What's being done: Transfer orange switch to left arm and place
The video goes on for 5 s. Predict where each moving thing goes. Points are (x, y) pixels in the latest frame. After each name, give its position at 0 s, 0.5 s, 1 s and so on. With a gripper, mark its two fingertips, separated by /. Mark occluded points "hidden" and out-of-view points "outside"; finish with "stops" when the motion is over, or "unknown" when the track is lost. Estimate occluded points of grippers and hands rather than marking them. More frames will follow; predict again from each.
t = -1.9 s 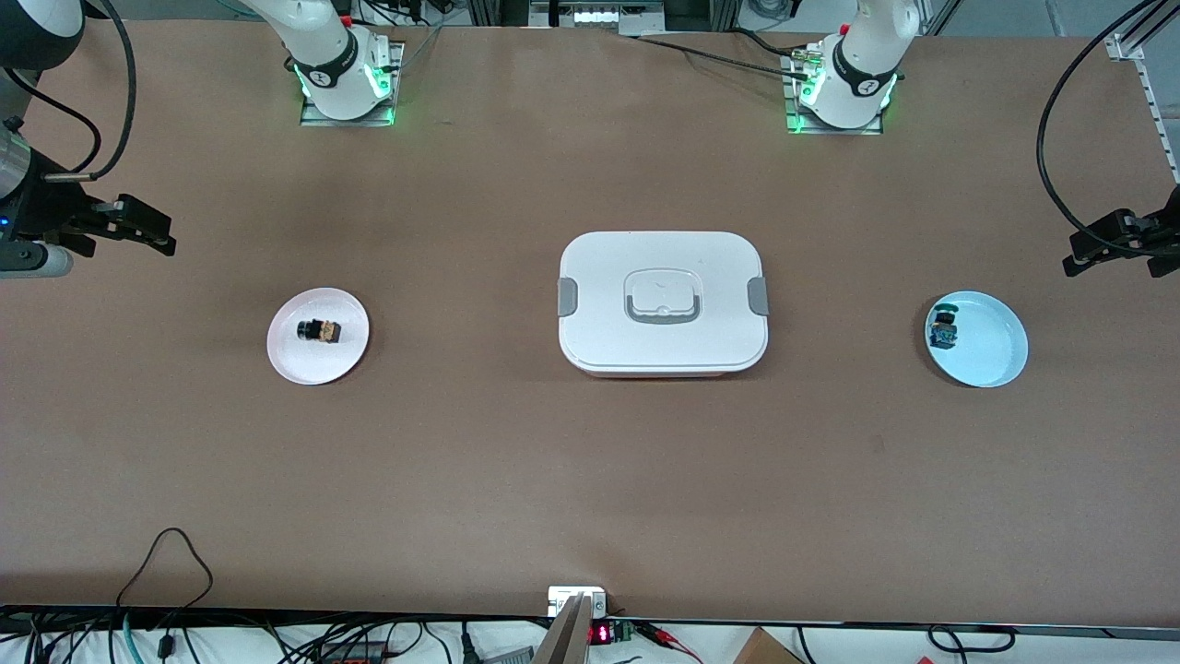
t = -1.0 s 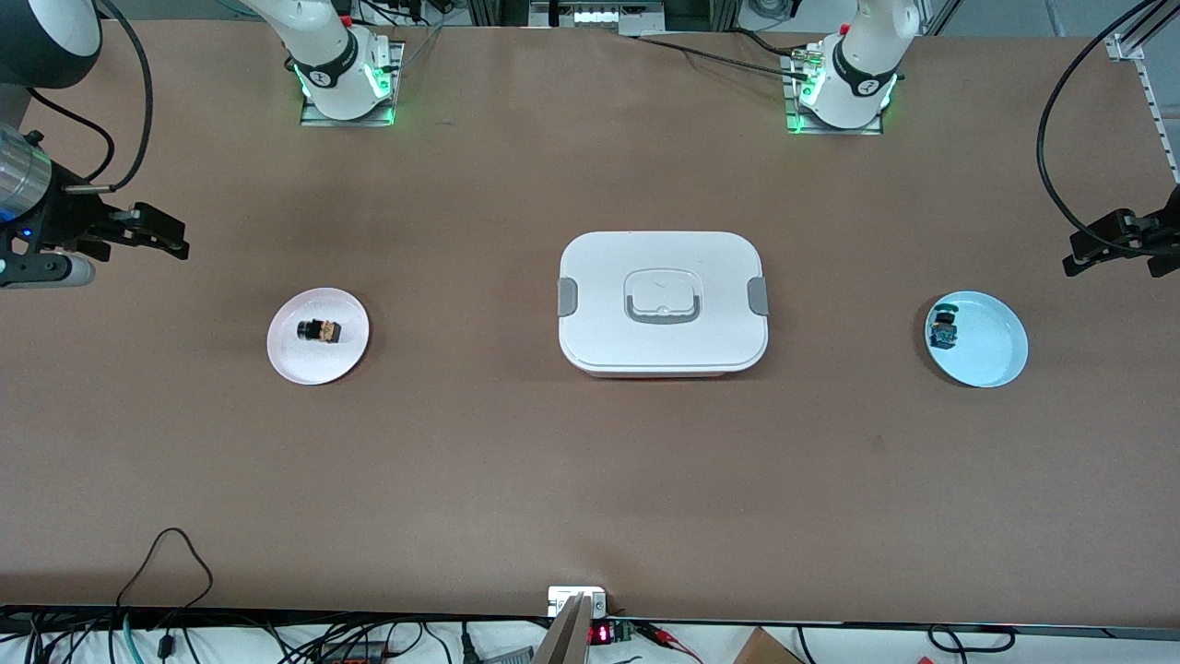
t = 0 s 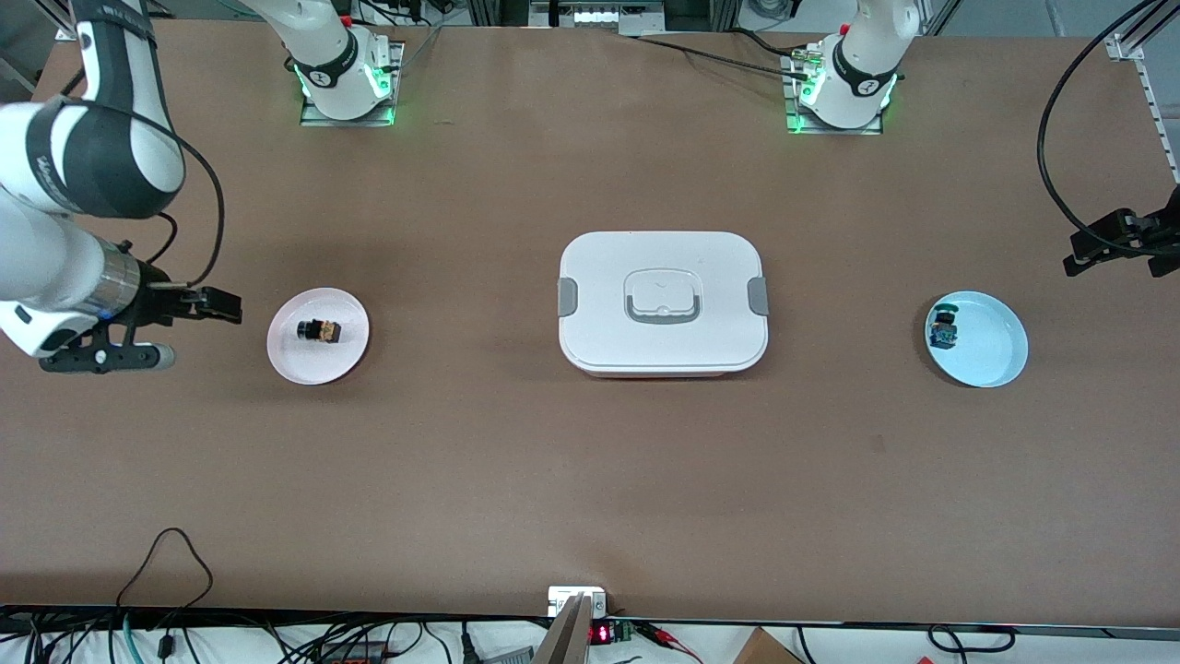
robot's right gripper: (173, 321)/(236, 319) (206, 348)/(265, 345) (247, 352)/(301, 349) (270, 347)/(321, 343) (283, 344)/(332, 340) (288, 337)/(336, 335) (291, 333)/(339, 331) (294, 331)/(338, 329) (299, 333)/(335, 332) (294, 342)/(330, 341) (282, 354)/(322, 349)

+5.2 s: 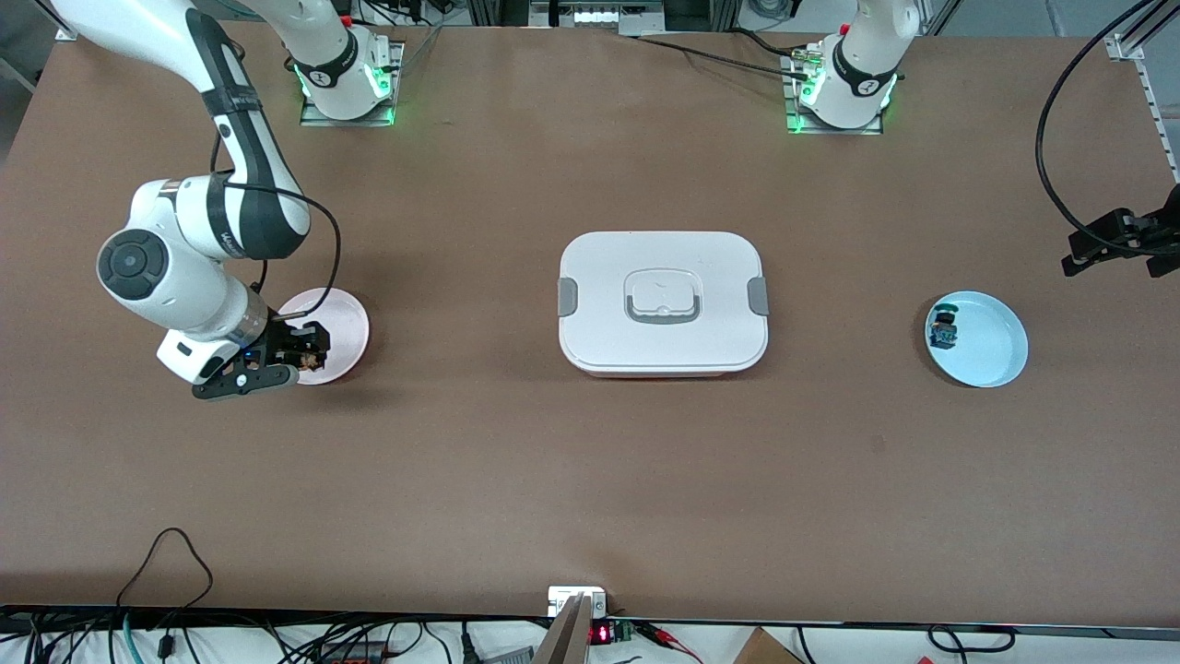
orange and black switch: (306, 352) (340, 366) (397, 347) (469, 299) (558, 244) (633, 221) (692, 216) (714, 211) (724, 208) stops
robot's left gripper: (1068, 269)/(1147, 270) (1068, 269)/(1148, 270) (1073, 269)/(1153, 270) (1051, 249)/(1126, 256) (978, 191)/(1024, 213) (912, 172)/(912, 199) (816, 181)/(806, 204) (756, 200)/(747, 218) (734, 211)/(727, 220) (718, 207)/(714, 212) (713, 208)/(711, 211)
robot's right gripper: (278, 362)/(319, 355) (309, 381)/(354, 365) (373, 364)/(417, 339) (439, 323)/(477, 284) (551, 271)/(572, 216) (633, 256)/(640, 195) (694, 248)/(698, 187) (716, 245)/(719, 184) (727, 237)/(730, 175) stops

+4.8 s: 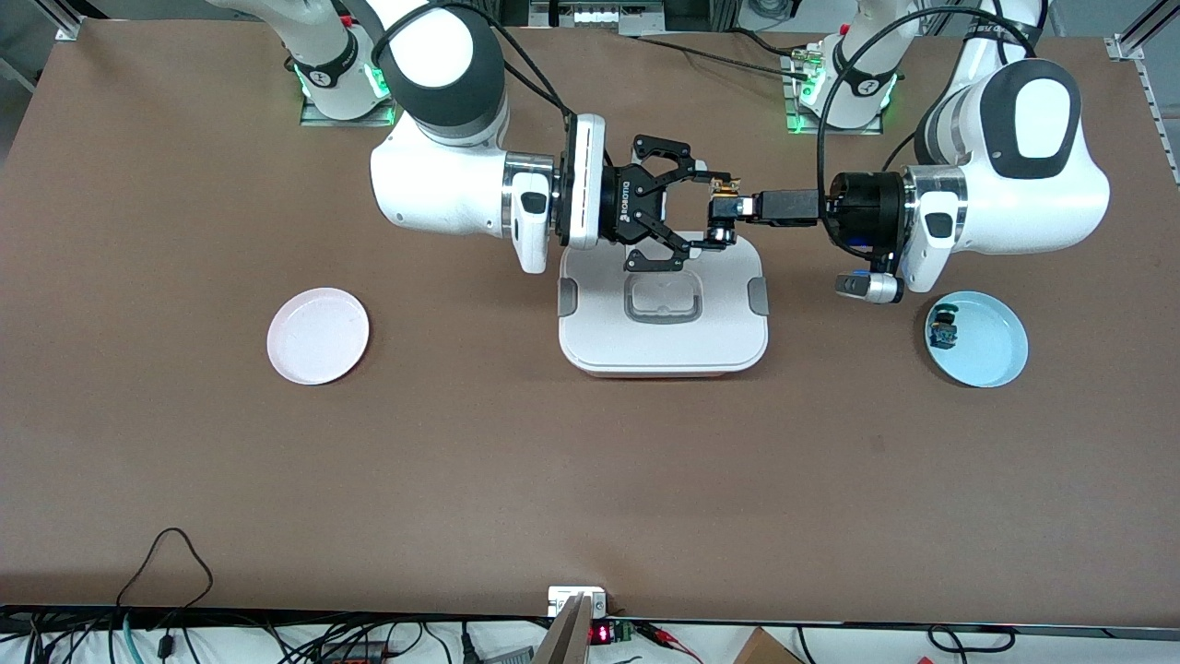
orange and black switch: (723, 212) (725, 212) (746, 215) (807, 221) (886, 226) (966, 230) (997, 274) (1003, 308) (994, 324) (996, 337) (998, 341)
robot's left gripper: (713, 208)/(711, 211) (713, 207)/(711, 210) (721, 206)/(718, 209) (800, 219)/(798, 221) (863, 224)/(875, 224) (950, 228)/(974, 228) (995, 276)/(1021, 275) (996, 310)/(1020, 310) (988, 324)/(1011, 327) (993, 337)/(1016, 340) (989, 340)/(1014, 344)
robot's right gripper: (725, 243)/(729, 182) (726, 244)/(730, 180) (730, 240)/(734, 157) (700, 261)/(702, 175) (613, 307)/(612, 222) (520, 339)/(521, 260) (441, 344)/(449, 281) (349, 348)/(379, 309) (277, 313)/(327, 296) (179, 287)/(242, 274) (98, 283)/(170, 281)

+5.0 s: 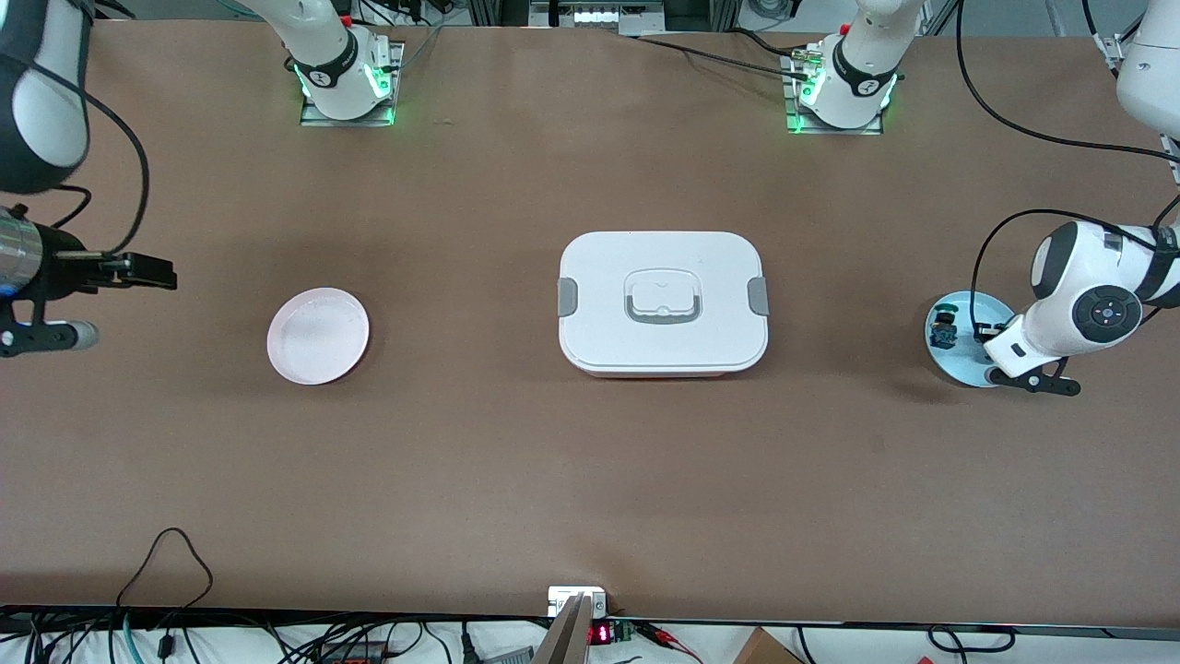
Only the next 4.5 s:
robot's left gripper: (989, 340)/(1014, 344) (981, 343)/(1035, 350) (1044, 357)/(1111, 366) (1061, 332)/(1143, 348) (997, 283)/(1081, 304) (982, 224)/(1064, 234) (977, 234)/(1052, 241) (983, 234)/(1058, 237) stops
robot's right gripper: (99, 284)/(171, 281) (100, 284)/(170, 284) (112, 274)/(180, 274) (103, 278)/(173, 278) (96, 268)/(168, 268) (92, 256)/(165, 254) stops

